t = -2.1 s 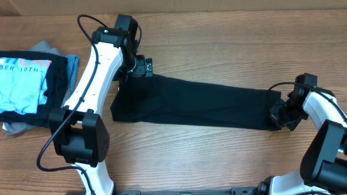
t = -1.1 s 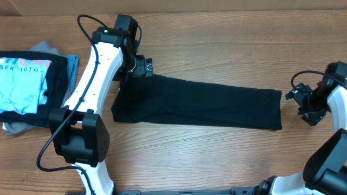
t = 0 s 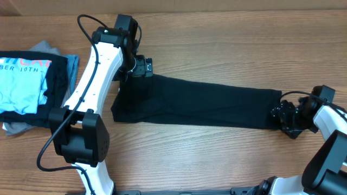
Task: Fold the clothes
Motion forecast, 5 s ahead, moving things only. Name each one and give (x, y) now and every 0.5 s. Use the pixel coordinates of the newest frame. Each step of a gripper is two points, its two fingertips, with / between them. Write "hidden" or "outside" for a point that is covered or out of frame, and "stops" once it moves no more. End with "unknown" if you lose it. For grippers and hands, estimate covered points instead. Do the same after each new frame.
black garment: (191, 102) (191, 102) (191, 102) (190, 100) (182, 100) (175, 100) (170, 100) (168, 100) stops
robot's right gripper: (268, 113)/(280, 127) (268, 119)/(272, 124) (271, 121)/(272, 121) (267, 106)/(267, 107) (248, 96)/(249, 96) (213, 101)/(213, 101) (194, 99)/(194, 98) (186, 101)/(187, 100) (182, 101)/(182, 101) (181, 102)/(181, 102) (178, 102)/(184, 101)

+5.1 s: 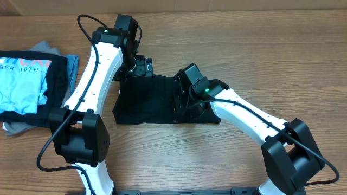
robot's right gripper: (175, 103)/(186, 101) (181, 93)/(188, 93) (181, 84)/(181, 84) (178, 88)/(178, 88) (175, 80)/(175, 80) (176, 84)/(176, 84) (165, 91)/(165, 91) (179, 77)/(179, 77) (174, 84)/(174, 84) (174, 87)/(175, 87) (165, 91)/(165, 91)

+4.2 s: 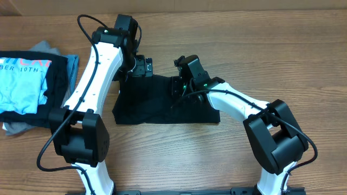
robot's right gripper: (174, 83)/(174, 83) (173, 88)/(173, 88) (165, 93)/(165, 93) (179, 93)/(179, 93) (172, 104)/(172, 104) (174, 105)/(174, 105) (174, 106)/(174, 106) (173, 110)/(173, 110) (168, 112)/(168, 112) (168, 113)/(168, 113) (163, 108)/(163, 108)

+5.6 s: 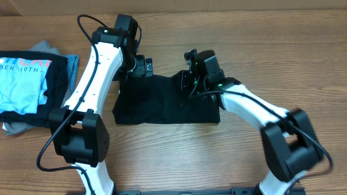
robot's left gripper: (121, 78)/(147, 75) (121, 78)/(147, 75) (121, 78)/(147, 75) (122, 77)/(148, 74) (114, 86)/(140, 83) (115, 116)/(137, 110) (116, 118)/(139, 113) (107, 105)/(132, 100) (108, 117)/(132, 112) (111, 116)/(129, 112) (123, 113)/(124, 113)
robot's right gripper: (177, 77)/(177, 77) (172, 84)/(172, 84) (193, 73)/(196, 74) (230, 83)/(240, 87) (237, 82)/(256, 91) (237, 82)/(257, 90) stops

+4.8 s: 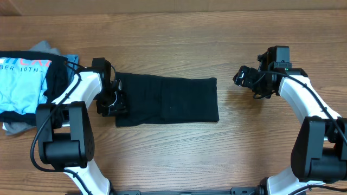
black garment: (166, 99) (165, 96) (167, 95) (173, 97) (179, 98) (185, 99) (190, 97) (191, 96) stops
robot's left gripper: (117, 115)/(127, 113) (123, 112)/(123, 112) (122, 87)/(122, 87) (141, 83)/(141, 83) (158, 79)/(158, 79) (174, 87)/(174, 87) (190, 88)/(190, 88) (200, 95)/(200, 95) (201, 102)/(202, 102) stops
robot's right gripper: (237, 79)/(256, 88) (236, 79)/(256, 88) (236, 79)/(256, 88) (236, 79)/(256, 88) (236, 79)/(256, 87) (236, 79)/(255, 87) (236, 79)/(255, 87) (236, 79)/(255, 87) (236, 79)/(255, 87) (234, 81)/(242, 86) (229, 80)/(235, 82)

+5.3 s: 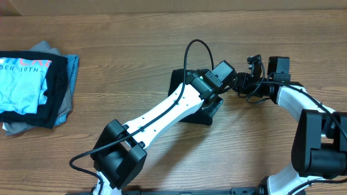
robot's left gripper: (203, 102)/(204, 103) (203, 103)/(204, 103) (202, 103)/(203, 104) (202, 103)/(203, 104) (200, 107)/(201, 108) (198, 106)/(208, 113) (207, 94)/(215, 99) (199, 80)/(199, 80) (212, 96)/(212, 96) (215, 96)/(215, 96) (214, 67)/(214, 67)
robot's right gripper: (227, 80)/(232, 82) (214, 81)/(220, 80) (216, 77)/(222, 76) (220, 71)/(221, 70) (220, 68)/(221, 68) (218, 68)/(224, 67) (218, 71)/(234, 70) (245, 69)/(261, 76) (247, 71)/(263, 80) stops

